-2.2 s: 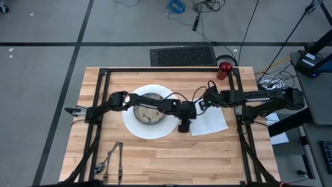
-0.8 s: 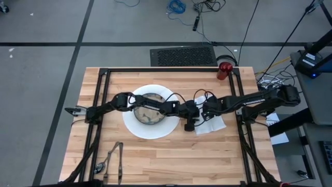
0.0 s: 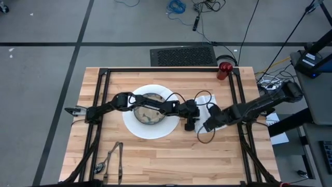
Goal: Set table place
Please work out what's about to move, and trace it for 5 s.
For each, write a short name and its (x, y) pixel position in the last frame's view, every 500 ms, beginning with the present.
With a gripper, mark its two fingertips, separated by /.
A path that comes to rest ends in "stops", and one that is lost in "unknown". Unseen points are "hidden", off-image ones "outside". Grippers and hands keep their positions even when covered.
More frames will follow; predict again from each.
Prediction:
white napkin: (209, 113) (208, 112) (208, 112) (208, 114) (207, 117) (206, 120) (205, 120) stops
robot's left gripper: (199, 115)/(199, 120) (199, 112)/(199, 117) (201, 112)/(201, 116) (201, 110)/(201, 115) (201, 103)/(201, 108) (198, 108)/(196, 113) (200, 101)/(197, 108) (202, 105)/(199, 112) (200, 109)/(196, 116) (198, 113)/(194, 119) (199, 105)/(196, 112)
robot's right gripper: (207, 124)/(213, 120) (208, 127)/(215, 123) (208, 127)/(212, 126) (210, 127)/(210, 127) (211, 130)/(211, 130) (213, 133)/(213, 133) (213, 133)/(213, 133) (212, 134)/(212, 134) stops

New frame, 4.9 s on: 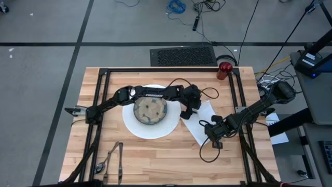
white napkin: (204, 122) (204, 122) (204, 122) (204, 122) (204, 121) (200, 123) (203, 119) (206, 111) (201, 115) (200, 121) (199, 127)
robot's left gripper: (200, 106)/(197, 113) (197, 106)/(194, 113) (196, 106)/(194, 113) (196, 106)/(194, 111) (197, 106)/(197, 107) (198, 99)/(198, 99) (192, 112)/(192, 112) (202, 97)/(202, 97) (188, 118)/(188, 118) (189, 120)/(189, 120) (186, 123)/(186, 123)
robot's right gripper: (211, 135)/(211, 135) (210, 135)/(210, 135) (210, 135)/(210, 135) (210, 135)/(210, 135) (211, 132)/(211, 132) (211, 127)/(211, 127) (215, 130)/(215, 130) (230, 114)/(230, 114) (214, 129)/(214, 129) (218, 131)/(218, 131) (217, 123)/(217, 123)

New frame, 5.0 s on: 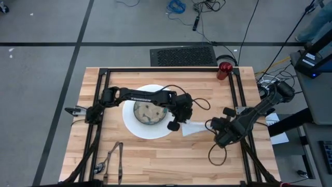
white napkin: (199, 127) (200, 108) (198, 123) (200, 116) (202, 104) (203, 111) (202, 123) (197, 132) (189, 145) (177, 151) (163, 150)
robot's left gripper: (186, 123)/(186, 123) (192, 99)/(192, 99) (187, 118)/(187, 118) (189, 117)/(189, 117) (198, 95)/(198, 95) (187, 115)/(187, 115) (184, 125)/(184, 125) (180, 135)/(180, 135) (173, 154)/(173, 154) (151, 159)/(150, 160) (134, 156)/(134, 157)
robot's right gripper: (217, 123)/(217, 123) (225, 104)/(225, 104) (217, 125)/(217, 125) (221, 122)/(221, 122) (225, 103)/(225, 103) (213, 124)/(213, 124) (216, 137)/(216, 136) (210, 143)/(212, 136) (200, 144)/(202, 137) (196, 157)/(198, 150) (186, 149)/(188, 143)

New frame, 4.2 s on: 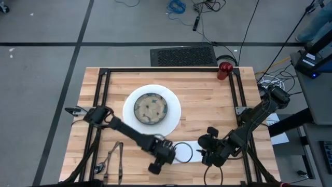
white napkin: (186, 152) (172, 150) (157, 149) (143, 148) (143, 147) (143, 145) (142, 144) (140, 136) (136, 125) stops
white plate: (151, 112) (152, 112) (152, 112) (152, 112) (168, 117) (182, 122) stops
patterned ceramic bowl: (150, 109) (151, 109) (151, 109) (151, 109) (168, 114) (181, 119) stops
robot's left gripper: (165, 162)/(165, 163) (144, 158)/(144, 159) (131, 156)/(131, 156) (123, 145)/(123, 146) (121, 131)/(121, 131) (125, 125)/(125, 125) (134, 138)/(134, 139) (130, 126)/(131, 127) (130, 106)/(131, 106) (138, 121)/(138, 122) (128, 123)/(128, 123)
robot's right gripper: (197, 150)/(199, 143) (194, 161)/(196, 154) (179, 134)/(182, 128) (168, 121)/(171, 115) (188, 125)/(189, 119) (196, 127)/(197, 121) (195, 127)/(197, 120) (191, 127)/(192, 121) (191, 127)/(192, 121) (192, 130)/(193, 123) (191, 131)/(192, 125)

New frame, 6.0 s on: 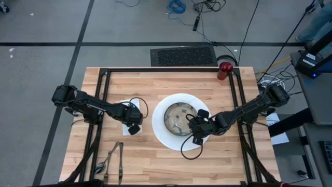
white napkin: (131, 117) (129, 118) (127, 119) stops
white plate: (182, 122) (182, 122) (182, 122) (177, 122) (171, 122) stops
patterned ceramic bowl: (181, 119) (181, 119) (181, 119) (176, 119) (170, 119) stops
robot's left gripper: (131, 121)/(131, 121) (126, 123)/(127, 123) (133, 125)/(134, 125) (146, 126)/(146, 127) (137, 124)/(137, 124) (137, 126)/(137, 126) (131, 130)/(131, 131) (128, 133)/(129, 134) (130, 132)/(130, 133) (144, 125)/(144, 126) (149, 120)/(149, 120)
robot's right gripper: (191, 131)/(192, 125) (191, 131)/(192, 125) (206, 120)/(208, 114) (200, 126)/(202, 121) (196, 129)/(198, 123) (184, 124)/(185, 120) (183, 126)/(184, 121) (184, 126)/(185, 122) (182, 122)/(184, 118) (183, 113)/(186, 111) (185, 110)/(188, 108)

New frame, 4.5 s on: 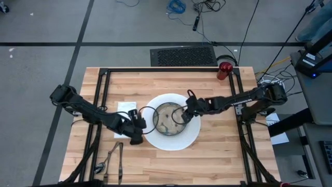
red cup: (224, 71) (224, 71) (224, 71) hidden hidden hidden (224, 71) hidden (209, 88) stops
robot's left gripper: (144, 125)/(144, 126) (149, 120)/(149, 120) (149, 117)/(149, 118) (150, 115)/(151, 116) (151, 113)/(151, 114) (150, 115)/(151, 115) stops
robot's right gripper: (183, 113)/(186, 111) (185, 110)/(188, 108) (192, 90)/(196, 88) (213, 73)/(217, 71) (220, 69)/(224, 68) (216, 71)/(220, 70) (217, 72)/(217, 72) (205, 88)/(205, 88) (205, 91)/(205, 91) (202, 91)/(205, 89) (190, 95)/(194, 91)

